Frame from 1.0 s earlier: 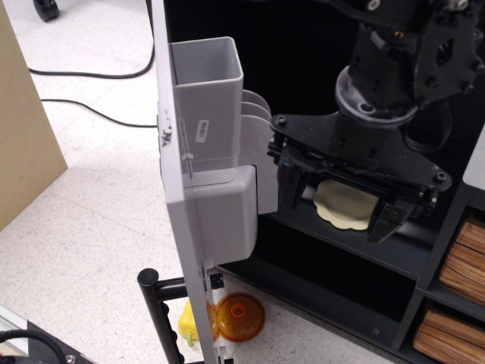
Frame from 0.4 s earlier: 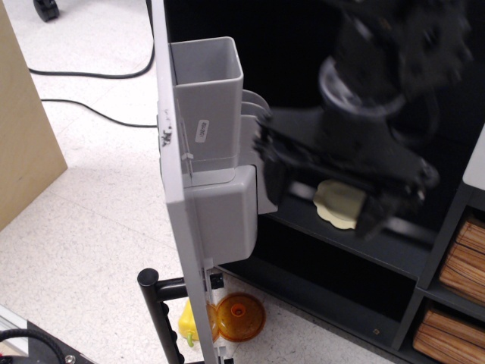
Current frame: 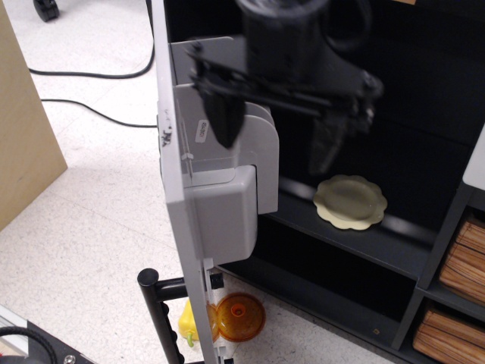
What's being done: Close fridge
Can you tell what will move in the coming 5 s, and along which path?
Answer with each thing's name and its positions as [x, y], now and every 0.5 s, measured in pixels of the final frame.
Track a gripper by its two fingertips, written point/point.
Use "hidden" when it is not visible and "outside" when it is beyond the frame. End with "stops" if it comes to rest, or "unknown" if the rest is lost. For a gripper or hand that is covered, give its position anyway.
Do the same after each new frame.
gray toy fridge door: [196, 186] [161, 202] [139, 203] [144, 203] [158, 205] [233, 195] [292, 178] [298, 174] [301, 171] [310, 159] [315, 150]
black robot gripper: [227, 147]/[318, 173] [132, 122]/[226, 138] [100, 114]/[195, 126] [81, 97]/[174, 109] [89, 127]/[180, 140] [213, 135]/[306, 149] [331, 98]/[435, 101] [268, 132]/[361, 143] [258, 184]/[327, 205] [296, 156]/[362, 174] [316, 149]/[378, 168]

